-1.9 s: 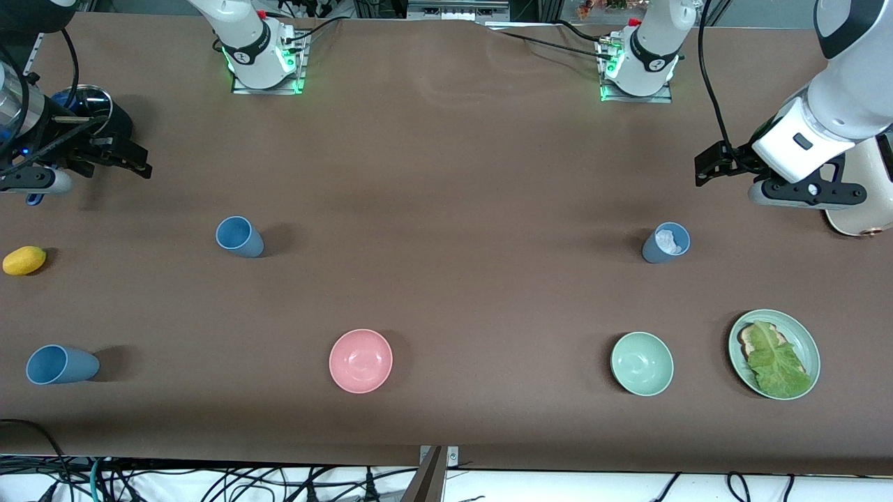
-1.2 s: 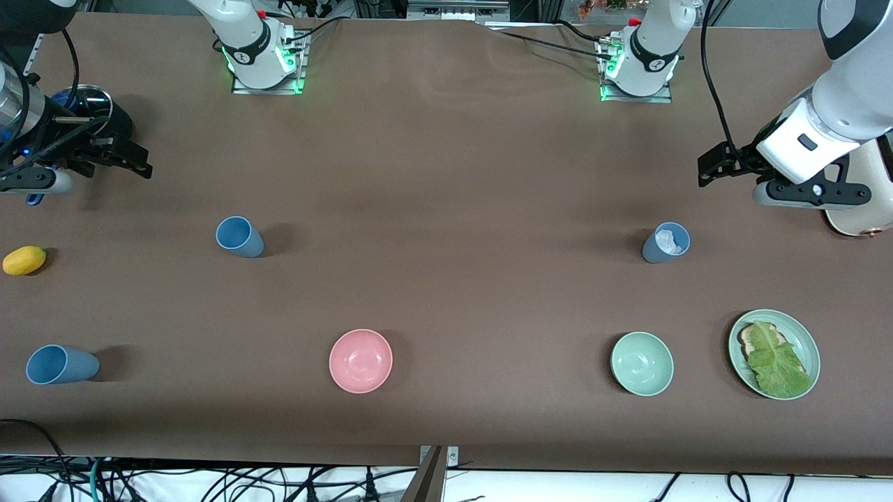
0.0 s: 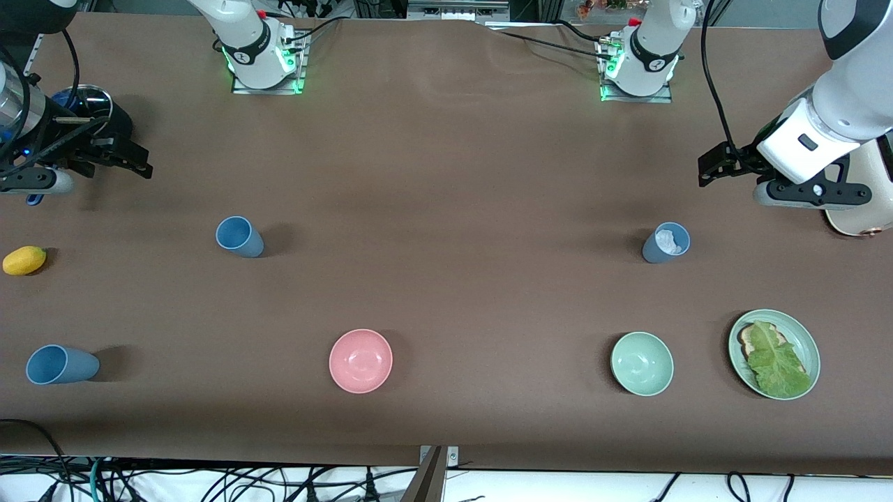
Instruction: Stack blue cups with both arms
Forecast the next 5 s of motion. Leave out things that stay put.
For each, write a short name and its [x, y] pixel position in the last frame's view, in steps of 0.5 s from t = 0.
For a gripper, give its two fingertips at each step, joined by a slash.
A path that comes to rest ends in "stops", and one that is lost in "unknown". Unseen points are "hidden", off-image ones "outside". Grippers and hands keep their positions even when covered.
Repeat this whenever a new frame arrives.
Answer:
blue cup: [239, 237] [239, 237] [239, 237] [239, 237] [239, 237] [239, 237] [239, 237] [239, 237] [239, 238] [245, 239] [276, 239]
blue cup with pale inside: [666, 243] [666, 243] [666, 243] [666, 243] [666, 243] [666, 243] [666, 243] [663, 240] [631, 238] [571, 235] [509, 226]
robot's left gripper: [703, 181]/[756, 184] [702, 181]/[755, 184] [701, 180]/[754, 184] [708, 186]/[759, 187] [696, 244]/[740, 245] [678, 238]/[717, 242] [663, 236]/[699, 240] [673, 237]/[684, 238] [661, 245]/[663, 245] [582, 235]/[585, 235] [514, 224]/[518, 224]
robot's right gripper: [96, 173]/[148, 174] [96, 173]/[148, 174] [96, 173]/[148, 174] [99, 173]/[151, 174] [139, 195]/[185, 196] [173, 225]/[214, 225] [190, 234]/[229, 234] [200, 237]/[235, 237] [219, 236]/[224, 237] [224, 236]/[226, 236] [249, 237]/[251, 237]

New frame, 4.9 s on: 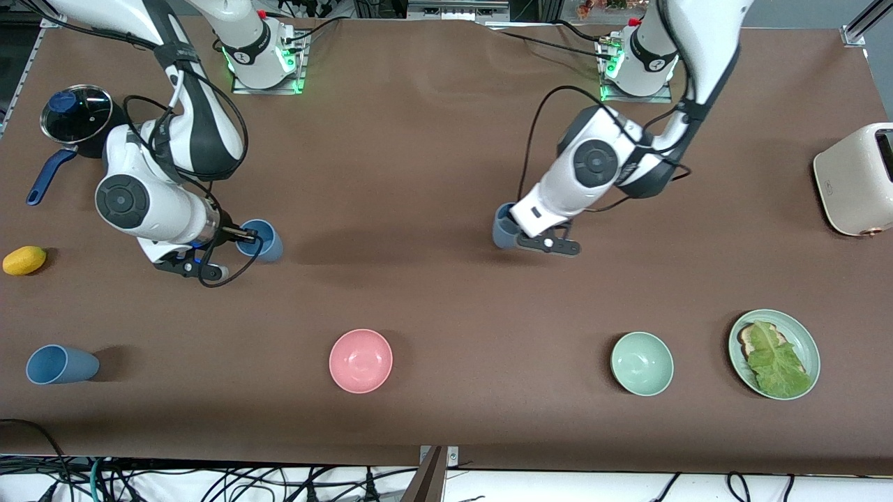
blue cup: [260, 241] [316, 234] [372, 227] [432, 218] [477, 213] [493, 213] [498, 214] [497, 217] stops
robot's left gripper: [524, 226]/[526, 226] [510, 224]/[533, 227] [562, 209]/[607, 211] [610, 186]/[660, 190] [621, 175]/[672, 181] [656, 187]/[705, 195] [676, 203]/[725, 211] [696, 218]/[748, 224] [714, 204]/[769, 211] [734, 190]/[789, 196] [730, 191]/[785, 197]
robot's right gripper: [242, 237]/[244, 238] [275, 236]/[277, 237] [345, 225]/[347, 226] [424, 207]/[426, 209] [469, 198]/[470, 200] [487, 202]/[488, 204] [487, 202]/[489, 204] [485, 202]/[489, 206] [468, 197]/[490, 222] [397, 203]/[430, 230] [305, 219]/[346, 238]

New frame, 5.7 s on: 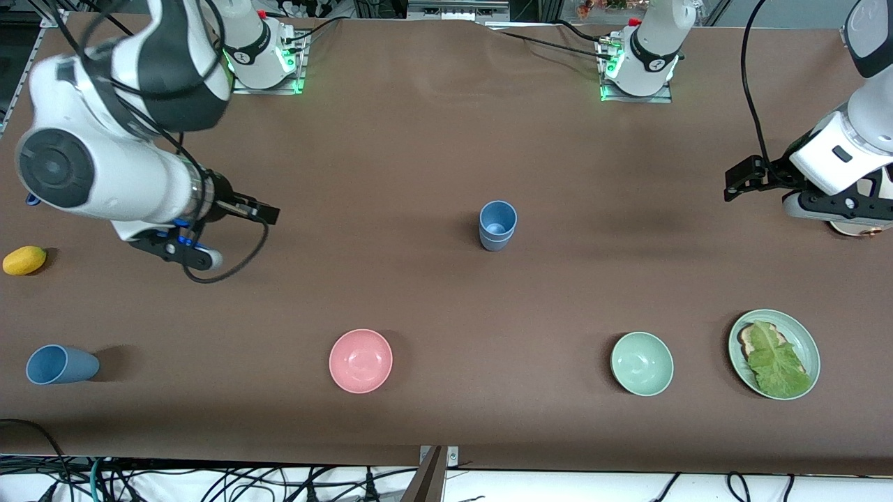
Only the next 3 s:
robot's right gripper: [225, 196]/[271, 213] [205, 187]/[254, 202] [185, 193]/[236, 202] [104, 184]/[157, 186] [82, 162]/[137, 166] [91, 162]/[145, 166] [91, 163]/[146, 168]

